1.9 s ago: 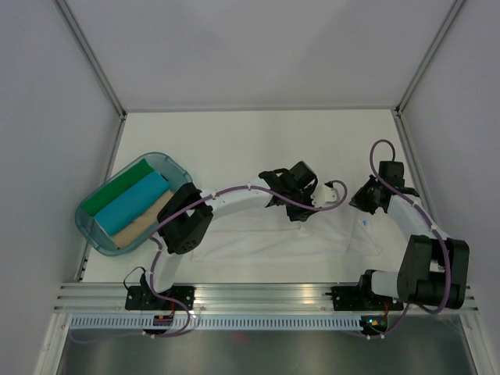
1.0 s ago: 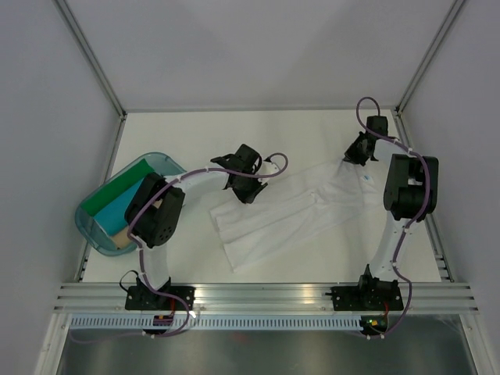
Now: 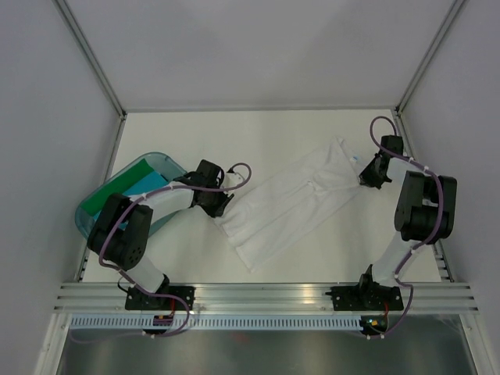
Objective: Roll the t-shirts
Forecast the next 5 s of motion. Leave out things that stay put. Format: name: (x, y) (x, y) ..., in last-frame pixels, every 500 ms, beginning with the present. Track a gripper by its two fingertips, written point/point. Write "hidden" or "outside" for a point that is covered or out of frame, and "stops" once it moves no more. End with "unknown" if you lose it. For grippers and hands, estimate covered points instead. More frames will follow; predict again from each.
white t-shirt: (292, 202) (279, 197) (277, 196) (277, 195) (277, 195) (277, 195) (277, 195) (277, 194) (277, 189) (278, 183) (278, 182)
robot's left gripper: (220, 212)/(222, 214) (233, 241)/(234, 245) (227, 248)/(228, 254) (217, 224)/(219, 240) (230, 234)/(224, 252) (231, 248)/(225, 264) (236, 249)/(230, 260) (235, 255)/(235, 255) (237, 244)/(237, 244) (240, 227)/(240, 227) (238, 239)/(238, 239)
robot's right gripper: (362, 184)/(362, 184) (311, 146)/(311, 146) (311, 124)/(314, 126) (316, 174)/(326, 178) (307, 175)/(317, 169) (293, 255)/(291, 245) (299, 270)/(297, 260) (296, 265)/(296, 265) (298, 255)/(298, 255) (299, 245)/(299, 245) (301, 247)/(301, 247)

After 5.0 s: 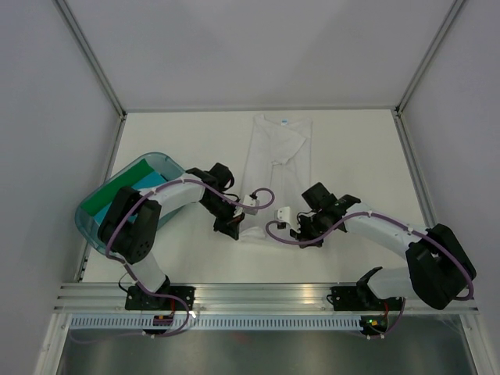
robot's left gripper: (238, 238)/(238, 238) (233, 249)/(230, 258) (240, 253)/(233, 268) (247, 255)/(245, 259) (246, 250)/(246, 250) (247, 233)/(247, 233) (246, 243)/(246, 243) (245, 240)/(245, 240) (246, 224)/(246, 224) (243, 225)/(243, 225) (241, 223)/(241, 223)
robot's right gripper: (300, 246)/(300, 246) (304, 259)/(304, 256) (309, 263)/(307, 253) (309, 260)/(309, 259) (309, 258)/(309, 258) (305, 246)/(305, 246) (302, 245)/(302, 245) (304, 241)/(304, 241) (304, 234)/(304, 234) (306, 228)/(309, 223) (295, 232)/(295, 232)

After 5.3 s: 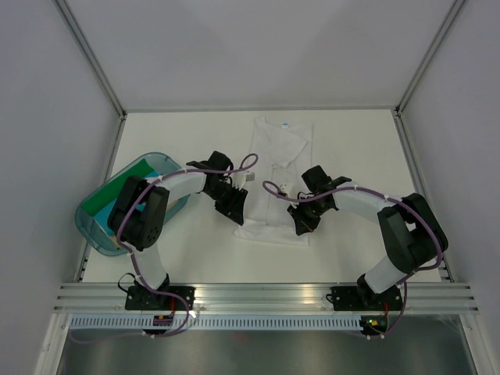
robot's left gripper: (238, 221)/(243, 223) (236, 214)/(239, 221) (230, 223)/(234, 228) (226, 236)/(230, 237) (228, 231)/(235, 232) (233, 227)/(240, 228) (236, 229)/(237, 229) (235, 234)/(235, 234) (235, 235)/(235, 235) (244, 224)/(247, 237) (242, 226)/(241, 240)
robot's right gripper: (297, 233)/(297, 233) (298, 232)/(298, 232) (281, 209)/(283, 205) (249, 214)/(251, 209) (246, 221)/(248, 215) (243, 223)/(245, 217) (244, 222)/(244, 222) (245, 219)/(245, 219) (241, 215)/(242, 212) (274, 172)/(278, 165) (295, 230)/(297, 220)

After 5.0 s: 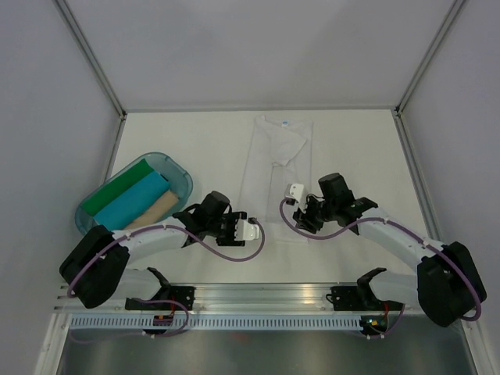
white t-shirt: (277, 181) (277, 181) (277, 181) (277, 181) (276, 184) (274, 190) (272, 194) (272, 190) stops
robot's left gripper: (241, 225)/(240, 240) (244, 227)/(243, 237) (244, 232)/(243, 234) (243, 233)/(243, 233) (241, 237)/(241, 237) (238, 247)/(238, 247) (234, 237)/(234, 237) (237, 229)/(237, 229) (237, 221)/(238, 224) (240, 216)/(241, 220) (242, 226)/(243, 228)
robot's right gripper: (295, 227)/(298, 217) (298, 240)/(299, 229) (303, 240)/(303, 229) (299, 243)/(300, 232) (300, 238)/(300, 238) (301, 256)/(301, 256) (298, 244)/(298, 244) (299, 235)/(300, 232) (302, 230)/(304, 223) (303, 224)/(305, 218) (302, 224)/(305, 218)

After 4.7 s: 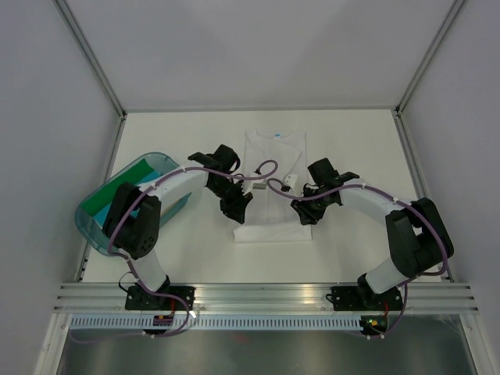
robot's left gripper: (243, 220)/(244, 222) (243, 224)/(243, 225) (245, 210)/(247, 213) (242, 229)/(244, 241) (243, 229)/(244, 240) (245, 231)/(246, 241) (245, 233)/(246, 240) (241, 234)/(242, 244) (243, 233)/(244, 243) (240, 237)/(240, 251) (242, 232)/(242, 245)
robot's right gripper: (302, 223)/(305, 217) (303, 225)/(306, 220) (304, 224)/(307, 219) (304, 223)/(308, 218) (304, 220)/(308, 215) (308, 224)/(318, 202) (308, 242)/(312, 220) (307, 235)/(308, 231) stops

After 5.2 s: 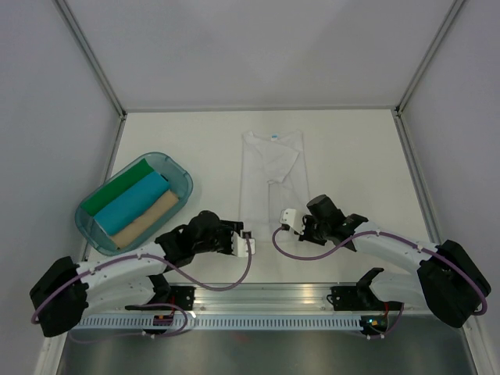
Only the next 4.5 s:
white t-shirt: (273, 187) (273, 187) (273, 187) (274, 190) (274, 196) (273, 203) (273, 201) (272, 199) stops
robot's left gripper: (244, 226)/(244, 240) (246, 231)/(244, 246) (244, 234)/(243, 247) (246, 236)/(246, 236) (240, 246)/(240, 246) (236, 240)/(236, 240) (238, 229)/(238, 229) (237, 220)/(238, 225) (233, 207)/(235, 213) (241, 216)/(242, 233)
robot's right gripper: (307, 234)/(307, 234) (307, 234)/(307, 234) (307, 234)/(307, 234) (308, 238)/(308, 238) (309, 251)/(309, 251) (307, 247)/(307, 247) (304, 236)/(304, 236) (305, 234)/(309, 226) (303, 229)/(308, 223) (302, 224)/(306, 219)

